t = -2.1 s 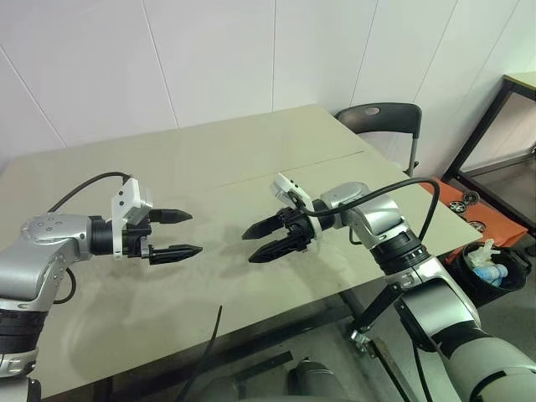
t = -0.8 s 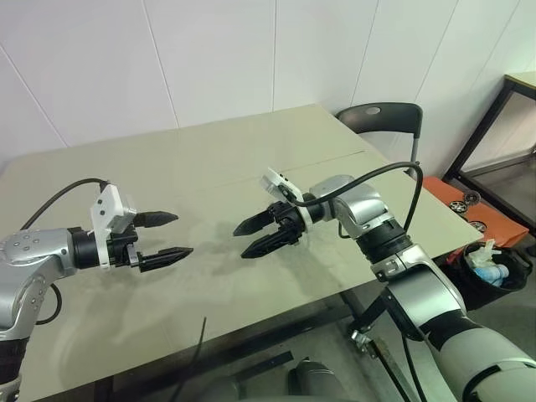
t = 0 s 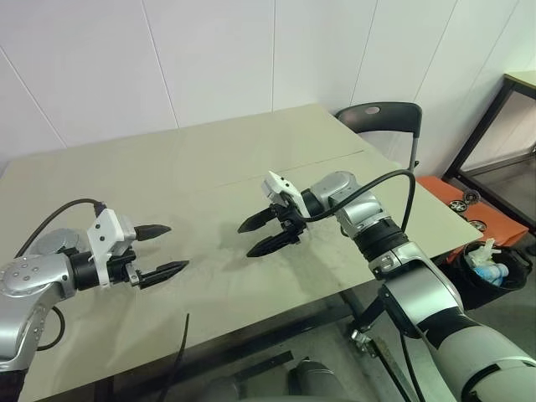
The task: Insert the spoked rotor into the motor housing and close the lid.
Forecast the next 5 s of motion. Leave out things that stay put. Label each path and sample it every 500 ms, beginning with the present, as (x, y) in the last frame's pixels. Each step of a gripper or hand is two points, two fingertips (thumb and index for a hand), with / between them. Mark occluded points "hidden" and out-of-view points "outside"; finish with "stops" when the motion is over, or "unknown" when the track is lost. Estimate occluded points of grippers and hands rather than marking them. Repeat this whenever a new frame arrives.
grey motor housing with lid: (59, 246) (59, 246) (59, 246) (59, 246) (59, 246) (59, 246) (137, 223) (322, 170) (328, 170) (333, 168) (335, 162)
hand on the left: outside outside outside outside outside (201, 178)/(186, 174) (154, 226)/(111, 209) (340, 169)/(304, 165) (336, 156)/(310, 163) (342, 157)/(317, 161) (350, 162)/(322, 175)
hand on the right: outside outside outside outside outside (364, 198)/(354, 212) (309, 195)/(298, 217) (316, 197)/(300, 213) (330, 158)/(316, 168) (336, 157)/(321, 166) (323, 152)/(327, 174)

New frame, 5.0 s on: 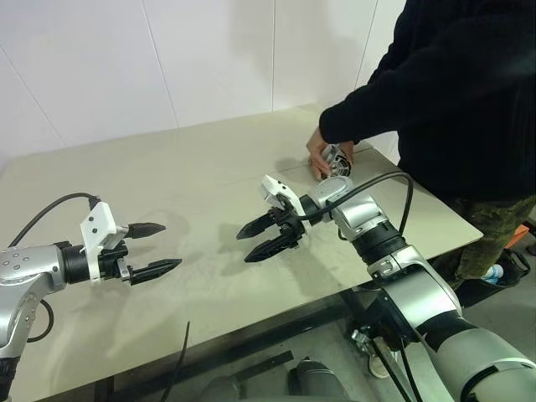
grey motor housing with lid: (335, 162) (332, 159) (327, 166) (333, 162) (334, 160) (364, 169) (372, 171) (385, 169) (423, 171) (426, 186) (420, 196)
spoked rotor with black rim: hidden hidden (327, 162) (338, 159) (343, 157) (364, 164) (375, 164) (376, 152) (341, 140) (228, 211) (178, 237)
left gripper: (166, 227)/(183, 260) (167, 227)/(183, 260) (173, 225)/(188, 259) (178, 224)/(193, 256) (183, 225)/(197, 257) (182, 228)/(196, 260) (183, 227)/(198, 259) (184, 225)/(199, 257) stops
hand on the left: (350, 162)/(322, 175) (348, 144)/(325, 151) (322, 157)/(310, 161) (338, 152)/(324, 153) (339, 150)/(328, 150) (366, 159)/(357, 157) (376, 162)/(367, 159) (377, 144)/(366, 150) (343, 132)/(330, 142) (235, 201)/(225, 199) (187, 229)/(176, 224)
hand on the right: (323, 152)/(327, 174) (320, 149)/(334, 163) (322, 162)/(316, 183) (345, 152)/(337, 162) (341, 147)/(338, 160) (363, 159)/(355, 168) (383, 158)/(372, 173) (405, 151)/(385, 180) (428, 162)/(398, 184) (438, 182)/(404, 201) (428, 195)/(397, 209)

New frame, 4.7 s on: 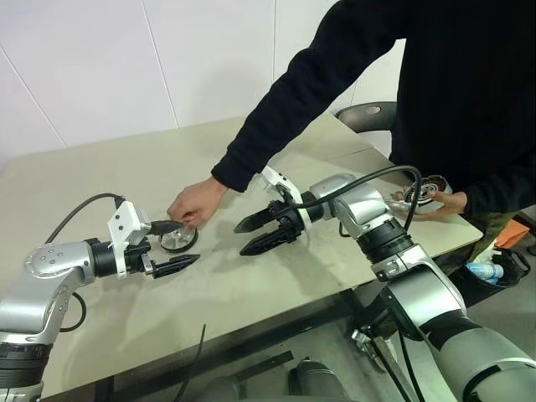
grey motor housing with lid: (420, 196) (420, 197) (396, 185) (373, 174) (356, 192) (339, 210) (332, 217) stops
spoked rotor with black rim: (178, 237) (178, 237) (178, 237) (178, 237) (178, 237) (178, 237) (248, 181) (327, 125) (312, 135) (215, 207) (178, 237)
hand on the left: (187, 228)/(175, 224) (188, 229)/(176, 224) (299, 195)/(286, 195) (384, 165)/(371, 169) (309, 198)/(280, 201) (234, 231)/(188, 233) (259, 171)/(228, 195) (323, 97)/(311, 142) (311, 113)/(294, 147) (230, 209)/(195, 205) (200, 248)/(156, 234)
hand on the right: (430, 194)/(397, 209) (427, 196)/(397, 209) (402, 183)/(383, 200) (381, 173)/(370, 190) (357, 189)/(346, 204) (333, 205)/(322, 219) (326, 170)/(320, 173) (331, 129)/(329, 122) (341, 139)/(338, 134) (364, 184)/(355, 193) (374, 202)/(362, 216)

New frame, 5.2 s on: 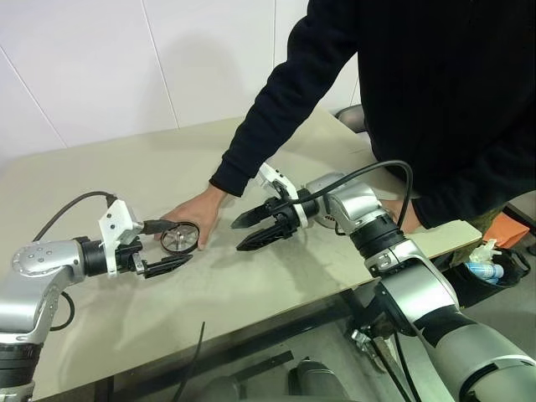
grey motor housing with lid: (331, 216) (331, 216) (331, 216) (331, 216) (306, 203) (229, 203) (230, 202) (231, 202) (231, 202) (229, 203) (224, 204)
small metal bearing: hidden hidden hidden (347, 154) (332, 150) hidden hidden hidden hidden hidden hidden
left gripper: (177, 224)/(193, 255) (176, 222)/(192, 253) (180, 228)/(197, 261) (184, 234)/(200, 267) (180, 236)/(197, 269) (177, 236)/(197, 267) (168, 231)/(191, 260) (167, 226)/(188, 256) (169, 224)/(191, 254) stops
right gripper: (231, 226)/(236, 249) (233, 229)/(239, 251) (260, 224)/(265, 247) (262, 221)/(265, 244) (261, 222)/(264, 244) (256, 221)/(256, 243) stops
hand on the left: (201, 249)/(156, 238) (201, 249)/(155, 239) (209, 214)/(170, 206) (349, 151)/(343, 156) (338, 152)/(329, 156) (325, 138)/(315, 146) (317, 163)/(307, 166) (292, 206)/(282, 209) (286, 207)/(276, 210) (258, 215)/(232, 192) (250, 223)/(229, 200)
hand on the right: (374, 202)/(362, 216) (374, 202)/(362, 216) (392, 200)/(378, 214) (329, 173)/(346, 152) (329, 190)/(312, 211) (218, 209)/(215, 220) (239, 200)/(241, 215) (389, 193)/(376, 212) (359, 216)/(348, 235) (298, 213)/(280, 228) (295, 213)/(278, 228)

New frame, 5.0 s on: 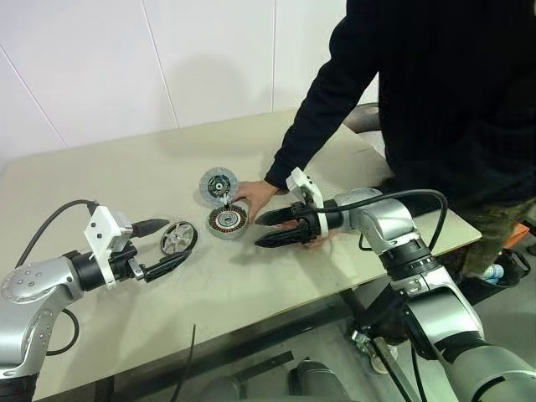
grey motor housing with lid: (224, 204) (224, 203) (224, 203) (224, 203) (225, 203) (234, 202) (252, 202) (267, 203) (271, 205) (250, 208) (245, 208)
spoked rotor with black rim: (179, 239) (179, 239) (179, 239) (179, 239) (180, 239) (187, 237) (203, 234) (215, 232) (218, 231) (200, 237) (195, 237)
small metal bearing: hidden (280, 224) (280, 224) (280, 224) (281, 224) (282, 224) hidden (321, 239) (322, 241) hidden hidden
left gripper: (169, 221)/(191, 250) (163, 220)/(186, 249) (162, 219)/(185, 247) (162, 219)/(185, 247) (162, 219)/(186, 247) (160, 214)/(185, 241) (157, 211)/(184, 236) stops
hand on the left: (250, 223)/(229, 200) (386, 175)/(374, 177) outside outside outside outside outside outside outside outside outside
hand on the right: (295, 213)/(278, 228) outside outside outside (506, 388)/(515, 374) (505, 394)/(516, 371) (492, 397)/(513, 360) (492, 394)/(516, 352) (488, 395)/(514, 349) (490, 400)/(508, 369) (504, 397)/(508, 369)

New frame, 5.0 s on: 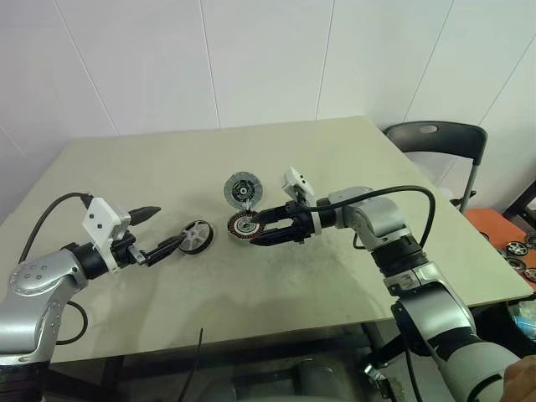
hand on the left: outside outside (472, 220)/(464, 215) (465, 196)/(458, 188) outside outside outside outside outside outside outside
hand on the right: (504, 397)/(508, 369) (513, 394)/(523, 370) outside outside outside outside outside outside outside outside outside

